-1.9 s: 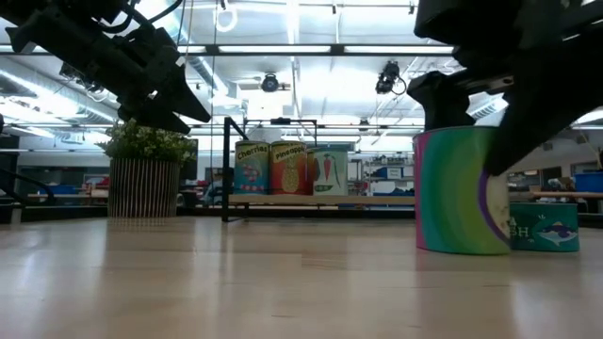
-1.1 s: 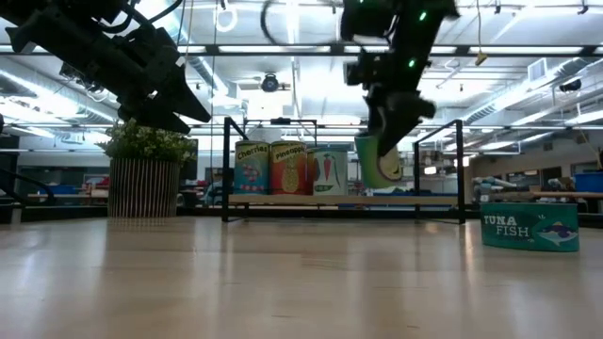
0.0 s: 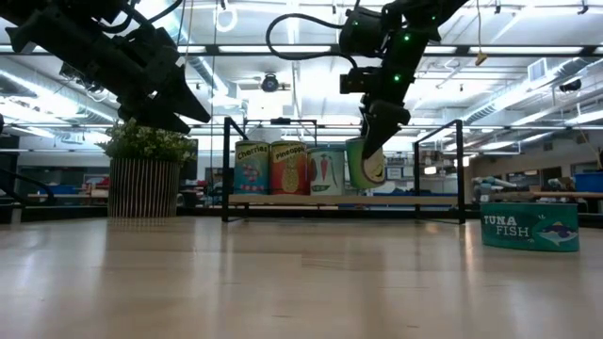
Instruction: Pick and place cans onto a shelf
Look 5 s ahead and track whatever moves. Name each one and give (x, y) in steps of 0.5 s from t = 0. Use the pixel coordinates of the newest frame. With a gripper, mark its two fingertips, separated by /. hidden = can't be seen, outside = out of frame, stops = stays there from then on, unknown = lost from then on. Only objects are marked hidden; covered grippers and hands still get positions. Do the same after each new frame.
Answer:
teal tuna fish can: (529, 227) (529, 227) (529, 227) (529, 227) (529, 227) (529, 227) (529, 227) (529, 227) (529, 227) (503, 222) (421, 190)
robot's right gripper: (365, 157)/(362, 148) (369, 160)/(370, 158) (366, 158)/(368, 160) (363, 163)/(363, 161) (365, 160)/(365, 157) (398, 149)/(397, 148) (444, 155)/(414, 166) (508, 180)/(444, 175) (530, 230)/(464, 214) (509, 237)/(466, 223) (393, 199)/(404, 190)

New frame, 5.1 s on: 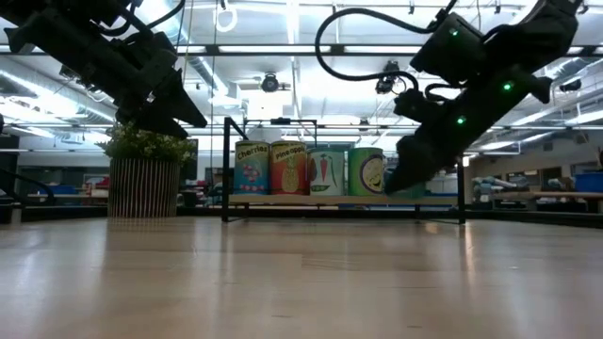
robot's right gripper: (387, 192)/(402, 183) (387, 183)/(408, 174) (389, 183)/(406, 171) (406, 187)/(405, 174) (411, 191)/(406, 183) (415, 193)/(410, 181) (415, 168)/(409, 156) (444, 169)/(431, 151) (441, 178)/(425, 157) (430, 177)/(418, 155) (399, 140)/(399, 129)

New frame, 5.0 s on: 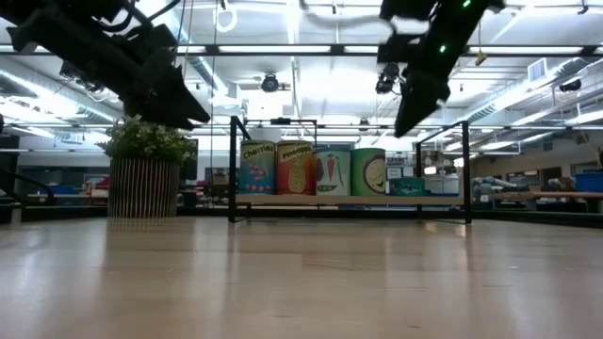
robot's left gripper: (192, 129)/(208, 120) (203, 108)/(216, 99) (202, 96)/(196, 67) (186, 92)/(177, 61) (167, 90)/(160, 60) (166, 90)/(161, 65) (165, 85)/(141, 59) stops
robot's right gripper: (399, 140)/(399, 129) (394, 80)/(388, 90) (426, 53)/(415, 69) (447, 53)/(434, 69) (460, 63)/(445, 79) (466, 74)/(453, 91) (465, 84)/(454, 104) stops

